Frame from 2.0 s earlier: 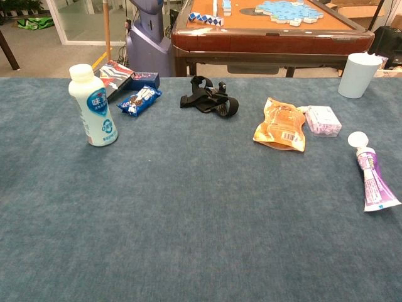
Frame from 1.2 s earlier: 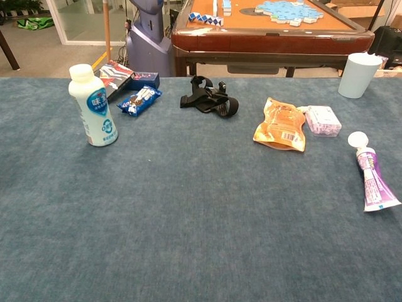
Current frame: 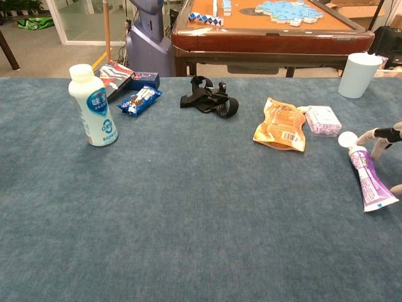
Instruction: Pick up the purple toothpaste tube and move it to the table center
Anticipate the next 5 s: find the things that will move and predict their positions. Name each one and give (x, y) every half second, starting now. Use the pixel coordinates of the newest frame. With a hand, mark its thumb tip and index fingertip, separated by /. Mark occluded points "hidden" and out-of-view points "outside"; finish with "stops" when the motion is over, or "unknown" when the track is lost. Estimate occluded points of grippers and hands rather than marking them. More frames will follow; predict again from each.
purple toothpaste tube: (368, 176) (347, 176) (344, 179) (350, 178) (352, 177) (350, 174) (349, 175) (347, 179) (346, 184) (346, 185) (349, 188)
right robot hand: (389, 191)/(357, 143) (369, 187)/(337, 142) (358, 196)/(312, 139) (367, 226)/(301, 164) (385, 227)/(315, 170) (394, 199)/(332, 142) (385, 186)/(336, 136) (358, 196)/(311, 144) (358, 196)/(313, 144) (358, 192)/(325, 152) (356, 198)/(332, 166)

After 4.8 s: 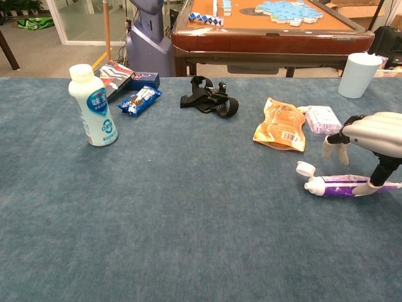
purple toothpaste tube: (346, 185) (352, 192) (360, 197) (358, 190) (348, 161) (308, 136) (254, 140) (228, 145) (228, 144) (228, 138) (225, 131)
left robot hand: outside outside outside outside (0, 94)/(24, 40) (35, 113)/(77, 64) (99, 141)/(156, 101) (131, 159)/(186, 123) (127, 162)/(179, 129) (124, 166)/(168, 146) (121, 161)/(172, 128)
right robot hand: (353, 192)/(325, 157) (359, 207)/(342, 181) (354, 207)/(345, 185) (350, 197)/(345, 179) (338, 167)/(334, 150) (298, 143)/(291, 125) (246, 147)/(240, 130) (221, 152)/(216, 134) (220, 150)/(216, 133) (218, 144)/(215, 126) (224, 138)/(215, 115)

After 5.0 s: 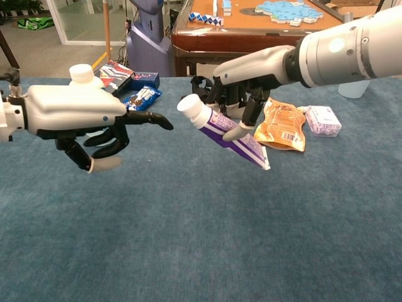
purple toothpaste tube: (225, 131) (216, 138) (171, 146) (132, 136) (117, 136) (113, 137) (106, 146) (102, 145) (107, 149) (133, 158) (167, 181)
left robot hand: (121, 161)/(172, 128) (99, 100)/(127, 68) (82, 18)/(120, 31) (96, 9)/(133, 25) (114, 33)/(146, 32) (116, 46)/(148, 41) (127, 61)/(157, 53) (126, 63)/(155, 56) (122, 57)/(152, 52) (110, 50)/(141, 45) (90, 48)/(119, 43)
right robot hand: (224, 138)/(215, 115) (214, 145)/(208, 120) (168, 152)/(167, 126) (127, 141)/(132, 117) (112, 141)/(121, 118) (107, 143)/(118, 121) (100, 151)/(110, 131) (95, 149)/(106, 129) (99, 151)/(110, 132) (127, 161)/(132, 142) (176, 168)/(156, 133)

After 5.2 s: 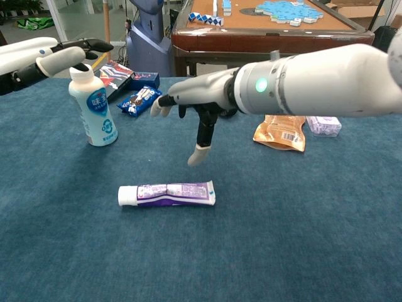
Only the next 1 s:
left robot hand: (84, 53)/(112, 47) (35, 118)/(48, 44) outside
right robot hand: (190, 164)/(153, 115) (294, 105)/(264, 57) outside

